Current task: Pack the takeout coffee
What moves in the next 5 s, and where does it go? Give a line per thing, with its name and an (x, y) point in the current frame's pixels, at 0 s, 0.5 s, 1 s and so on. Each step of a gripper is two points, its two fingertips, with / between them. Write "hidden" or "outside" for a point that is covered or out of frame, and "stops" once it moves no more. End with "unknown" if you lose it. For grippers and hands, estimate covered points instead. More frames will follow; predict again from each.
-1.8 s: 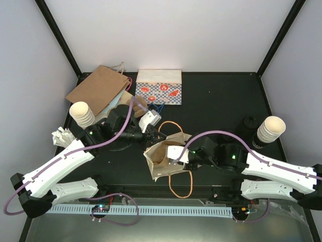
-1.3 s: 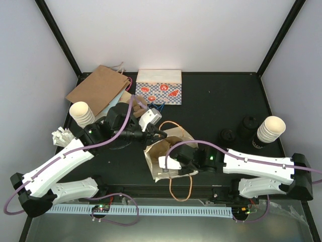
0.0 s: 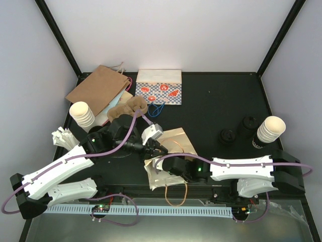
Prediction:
robot's right gripper: (167, 153)/(167, 153) (169, 149)/(169, 149) (168, 151)/(168, 151) (171, 161)/(171, 161) (169, 162)/(169, 162) (166, 163)/(166, 163) (164, 159)/(164, 159) (166, 160)/(166, 160) (173, 166)/(173, 166) stops

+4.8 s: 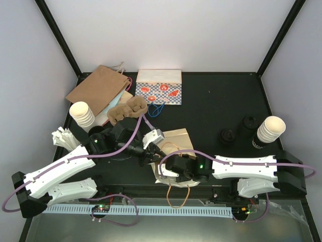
cream paper bag with orange handles: (174, 158) (173, 157) (173, 156) (172, 156) (169, 156) (166, 156) (164, 156) (164, 157) (163, 158) (161, 158) (158, 158)
robot's left gripper: (166, 158)/(166, 158) (166, 158)/(166, 158) (166, 158)/(166, 158) (166, 159)/(166, 159) (164, 163)/(164, 163) (164, 165)/(164, 165) (165, 163)/(165, 163) (166, 161)/(166, 161) (164, 163)/(164, 163) (163, 161)/(164, 165) (140, 133)/(148, 139)
robot's right gripper: (173, 167)/(173, 167) (173, 168)/(173, 167) (170, 167)/(170, 166) (169, 170)/(169, 169) (170, 177)/(169, 176) (170, 171)/(169, 169) (167, 168)/(166, 165) (166, 168)/(166, 164) (169, 165)/(169, 161) (170, 168)/(170, 165) (165, 166)/(164, 163)

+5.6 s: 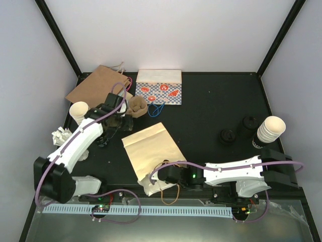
cream paper bag with orange handles: (154, 157) (154, 156) (154, 155) (158, 157) (163, 158) (166, 158) (166, 158) (166, 158) (166, 157) (167, 157) (167, 159)
robot's left gripper: (124, 125)/(133, 124) (125, 128)/(135, 127) (132, 129)/(140, 128) (147, 129)/(154, 128) (160, 127)/(168, 127) (149, 114)/(156, 118) (159, 140)/(161, 152) (158, 149)/(162, 159) (157, 150)/(157, 150) (156, 147)/(156, 147) (157, 151)/(157, 151)
robot's right gripper: (161, 164)/(161, 161) (159, 162)/(159, 159) (156, 157)/(156, 153) (157, 156)/(156, 152) (161, 154)/(161, 150) (162, 155)/(162, 151) (162, 155)/(162, 151) (162, 155)/(162, 152) (163, 155)/(163, 152) (162, 158)/(162, 155) (160, 162)/(160, 159)

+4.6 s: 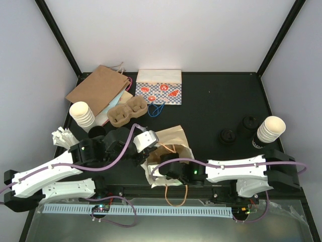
cream paper bag with orange handles: (168, 157) (167, 160) (167, 162) (168, 162) (168, 162) (169, 162) (170, 163) (172, 164) stops
robot's left gripper: (156, 147)/(156, 147) (158, 154)/(158, 154) (160, 158)/(160, 158) (159, 159)/(159, 159) (160, 159)/(160, 159) (161, 161)/(161, 161) (162, 163)/(162, 163) (165, 163)/(165, 163) stops
robot's right gripper: (162, 160)/(161, 157) (161, 166)/(160, 162) (163, 166)/(163, 162) (164, 157)/(164, 156) (165, 157)/(165, 157) (167, 160)/(167, 160) (167, 163)/(167, 163) (169, 162)/(169, 162) (171, 164)/(171, 164) (171, 167)/(171, 167) (172, 168)/(172, 168)

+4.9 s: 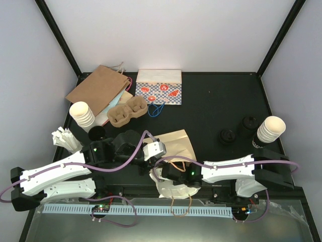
cream paper bag with orange handles: (174, 164) (172, 161) (169, 160) (169, 157) (169, 156) (171, 158) (174, 157) (174, 157) (176, 155) (179, 151) (180, 150)
robot's left gripper: (166, 164)/(166, 164) (165, 162)/(165, 162) (163, 161)/(163, 161) (164, 159)/(164, 159) (163, 154)/(163, 154) (163, 147)/(163, 147) (163, 148)/(163, 148) (164, 149)/(164, 149) (165, 143)/(165, 143) (168, 142)/(168, 142) (168, 143)/(168, 143)
robot's right gripper: (172, 168)/(172, 168) (170, 166)/(170, 166) (168, 165)/(168, 165) (168, 160)/(168, 160) (169, 157)/(169, 157) (169, 160)/(169, 160) (169, 154)/(169, 154) (168, 156)/(168, 155) (166, 159)/(172, 149) (171, 151)/(179, 145) (170, 152)/(178, 144)

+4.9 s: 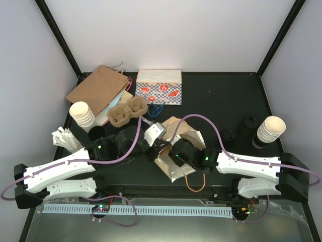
cream paper bag with orange handles: (180, 150) (179, 152) (177, 154) (176, 155) (177, 155) (177, 156) (177, 165) (177, 165) (180, 162) (181, 159) (181, 157)
robot's left gripper: (168, 143)/(168, 143) (165, 146)/(165, 146) (165, 154)/(165, 154) (168, 156)/(168, 156) (166, 157)/(166, 157) (165, 156)/(165, 156) (170, 156)/(170, 156) (170, 160)/(170, 160) (171, 161)/(171, 161) (171, 156)/(171, 156) (170, 151)/(170, 151)
robot's right gripper: (170, 152)/(178, 144) (173, 152)/(173, 150) (170, 149)/(170, 149) (173, 145)/(173, 145) (171, 150)/(171, 150) (172, 152)/(172, 152) (163, 163)/(163, 163) (169, 162)/(169, 162) (177, 157)/(177, 157) (178, 152)/(178, 152) (179, 146)/(179, 146)

